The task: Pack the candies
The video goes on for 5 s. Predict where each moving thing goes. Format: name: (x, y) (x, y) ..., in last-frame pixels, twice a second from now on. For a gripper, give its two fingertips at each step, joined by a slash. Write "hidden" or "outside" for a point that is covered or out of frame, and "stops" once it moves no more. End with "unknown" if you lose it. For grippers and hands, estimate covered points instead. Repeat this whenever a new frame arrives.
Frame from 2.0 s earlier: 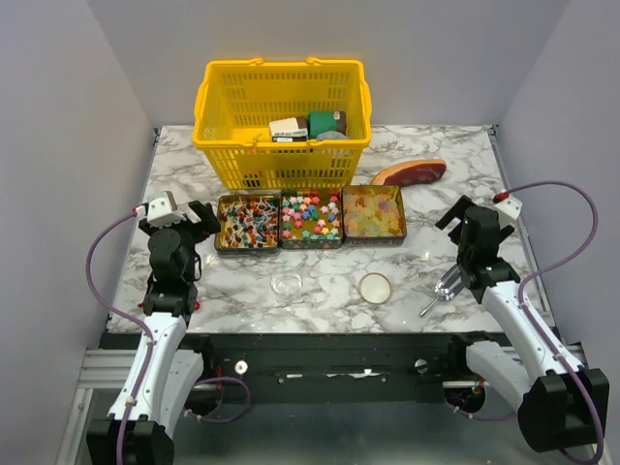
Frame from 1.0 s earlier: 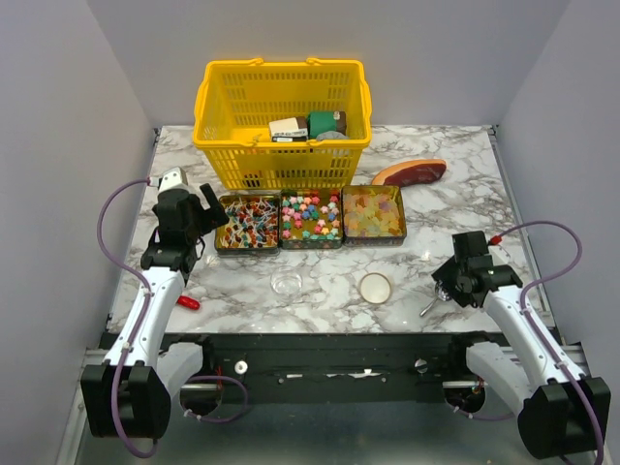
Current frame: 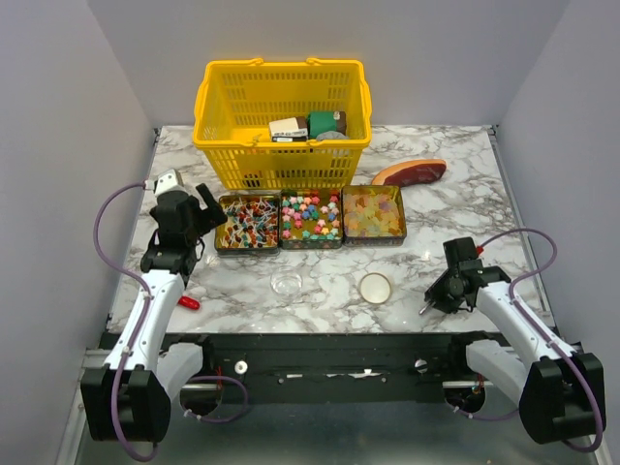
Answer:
metal scoop: (444, 286) (429, 249) (349, 248) (335, 258) (338, 262) (341, 263) (347, 258) (351, 253) (349, 252) (353, 248) (360, 237)
robot's left gripper: (190, 219)/(218, 205) (209, 203)/(237, 193) (285, 199)/(305, 204) (316, 219)/(330, 226) (324, 240)/(327, 243) (322, 249)/(322, 249) (328, 238)/(328, 238) (330, 235)/(330, 235) (331, 231)/(331, 231) (333, 236)/(333, 236) (309, 221)/(330, 222)
robot's right gripper: (428, 298)/(434, 305) (417, 272)/(417, 272) (352, 274)/(352, 274) (338, 279)/(338, 279) (352, 286)/(352, 286) (353, 286)/(364, 272) (364, 276)/(378, 262) (365, 263)/(368, 260) (363, 268)/(364, 268) (367, 271)/(368, 270) (384, 252)/(385, 251)

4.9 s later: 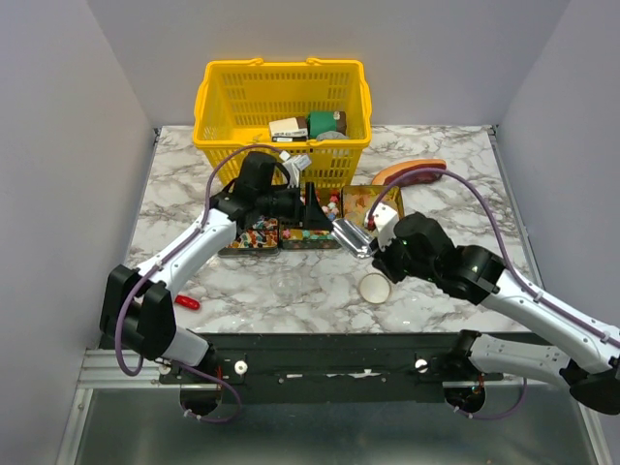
metal scoop: (357, 242) (373, 216) (374, 210) (367, 217) (362, 225) (364, 230) (369, 233) (375, 223) (384, 212) stops
robot's left gripper: (321, 226)/(333, 227) (286, 204)/(313, 208) (284, 211)/(311, 214) (297, 212)/(323, 215) (321, 209)/(343, 216) (335, 216)/(351, 223) (339, 223)/(354, 229) (328, 210)/(351, 217) (296, 212)/(323, 217) (261, 220)/(290, 221) (253, 228)/(280, 227)
robot's right gripper: (376, 260)/(377, 259) (400, 217)/(401, 216) (396, 225)/(396, 224) (385, 231)/(385, 230) (374, 243)/(375, 241) (380, 243)/(381, 242) (383, 242)/(384, 241) (389, 233)/(389, 232) (400, 217)/(401, 216) (408, 219)/(409, 217) (406, 216)/(406, 215)

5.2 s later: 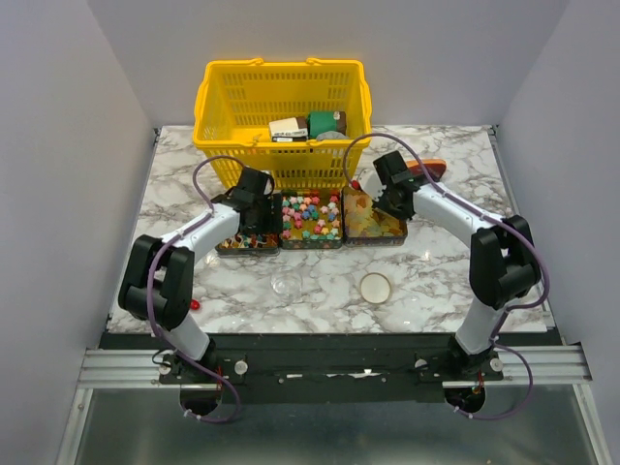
metal scoop: (384, 213) (378, 214) (370, 212) (366, 212) (368, 215) (373, 217) (372, 217) (361, 211) (360, 209) (363, 210) (371, 211)
robot's left gripper: (258, 231)/(281, 230) (264, 230)/(281, 229) (269, 233)/(281, 232) (275, 231)/(278, 231) (274, 228)/(274, 228) (279, 226)/(279, 226) (281, 227)/(281, 227) (282, 227)/(282, 227) (282, 227)/(282, 227) (283, 228)/(290, 227) (280, 225)/(298, 223)
robot's right gripper: (402, 214)/(403, 212) (392, 215)/(393, 213) (384, 213)/(384, 212) (378, 213)/(378, 212) (383, 218)/(384, 217) (393, 221)/(394, 220) (387, 223)/(388, 222) (374, 226)/(375, 225) (372, 224)/(373, 223) (377, 227)/(378, 227) (388, 230)/(389, 229)

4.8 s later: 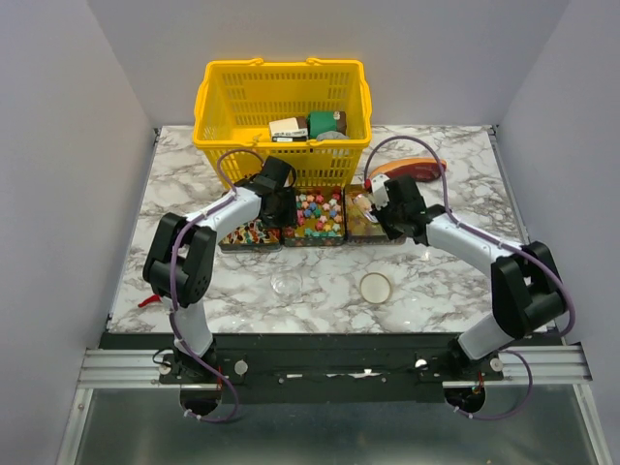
metal scoop: (368, 210) (375, 212) (337, 250) (310, 279) (310, 285) (316, 286) (329, 278) (365, 226) (381, 205) (375, 212) (369, 213)
robot's left gripper: (281, 228)/(296, 226) (278, 220)/(300, 217) (259, 217)/(284, 213) (248, 250)/(272, 244) (252, 254)/(275, 248) (252, 256)/(276, 250) (254, 254)/(277, 248) (273, 218)/(297, 217) (289, 200)/(313, 200) (302, 198)/(327, 201) (336, 204)/(352, 209)
robot's right gripper: (385, 229)/(386, 228) (391, 233)/(392, 232) (356, 267)/(357, 266) (331, 293)/(332, 292) (328, 297)/(329, 296) (334, 300)/(335, 299) (339, 296)/(340, 295) (379, 255)/(380, 253) (399, 205)/(400, 204) (400, 226)/(401, 225) (387, 227)/(387, 226)

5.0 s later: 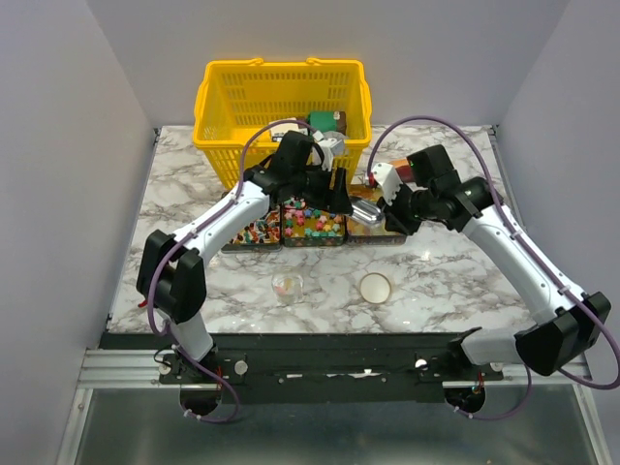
metal scoop: (369, 213) (374, 214) (378, 213) (379, 211) (381, 208) (380, 209) (380, 211) (383, 211) (386, 211) (386, 211) (384, 216)
robot's left gripper: (337, 205)/(352, 210) (348, 208)/(358, 212) (353, 207)/(361, 210) (319, 187)/(346, 192) (303, 206)/(329, 208) (300, 210)/(326, 212) stops
robot's right gripper: (386, 227)/(387, 226) (391, 226)/(391, 225) (395, 224)/(396, 223) (415, 206)/(416, 205) (418, 194)/(419, 193) (405, 201)/(405, 200) (407, 208)/(407, 206) (415, 212)/(415, 211) (414, 216)/(414, 214) (418, 211)/(418, 210) (414, 217)/(414, 215)

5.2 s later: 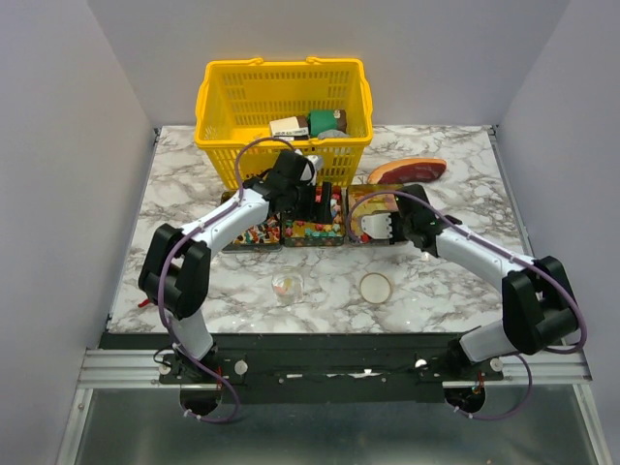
metal scoop: (383, 219) (375, 219) (366, 226) (365, 229) (363, 232) (362, 235) (354, 231) (350, 221) (347, 213) (344, 208) (344, 206)
tin of lollipops: (251, 222) (250, 222) (238, 220) (237, 220) stops
tin of colourful star candies: (314, 216) (313, 216) (301, 216) (299, 216) (297, 216) (295, 216) (296, 217) (298, 216) (299, 218) stops
tin of yellow-orange gummies: (376, 214) (375, 214) (364, 216) (362, 219) (359, 222) (356, 226) (358, 226) (361, 221) (362, 214) (361, 209) (361, 207)
robot's left gripper: (307, 218)/(331, 221) (306, 226)/(329, 228) (304, 226)/(325, 229) (313, 223)/(327, 224) (319, 230)/(326, 231) (319, 231)/(323, 232) (322, 234)/(326, 234) (324, 234)/(327, 234) (329, 234)/(332, 234) (328, 238)/(330, 238) (323, 237)/(332, 238)
robot's right gripper: (407, 221)/(407, 219) (395, 223)/(395, 222) (387, 230)/(387, 229) (387, 242)/(388, 241) (382, 241)/(383, 240) (376, 250)/(377, 250) (362, 243)/(363, 243) (360, 236)/(361, 236) (354, 225)/(355, 225) stops

